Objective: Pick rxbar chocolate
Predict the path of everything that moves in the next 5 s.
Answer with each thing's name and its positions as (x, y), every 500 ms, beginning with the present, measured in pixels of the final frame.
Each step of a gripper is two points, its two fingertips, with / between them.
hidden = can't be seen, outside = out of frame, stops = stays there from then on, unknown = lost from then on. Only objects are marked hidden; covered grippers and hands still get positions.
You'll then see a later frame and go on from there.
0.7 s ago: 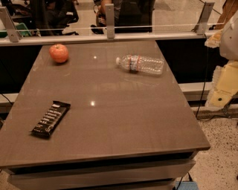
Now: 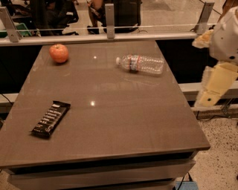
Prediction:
black chocolate RXBAR: (51, 119) (51, 119) (51, 119) (51, 119) (51, 119) (51, 119) (51, 119) (51, 119) (51, 119) (49, 117) (48, 114)
robot gripper: (199, 108)/(193, 44) (159, 110)/(146, 47) (135, 113)/(117, 51) (118, 116)/(98, 56) (102, 119)/(78, 61) (86, 114)/(61, 64) (76, 117)/(53, 73) (69, 123)/(48, 81) (63, 127)/(45, 90) (56, 122)/(45, 101) (53, 115)/(48, 104)

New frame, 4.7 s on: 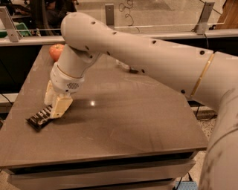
black chocolate RXBAR: (47, 115) (48, 114) (49, 113) (50, 112) stops
robot gripper: (52, 117)/(46, 104) (53, 113)/(49, 104) (54, 110)/(51, 105) (54, 105)/(51, 103) (56, 109)/(46, 93) (62, 117)/(43, 81) (65, 121)/(44, 80) (63, 121)/(46, 86) (58, 117)/(48, 97) (57, 115)/(50, 101) (56, 114)/(50, 102)

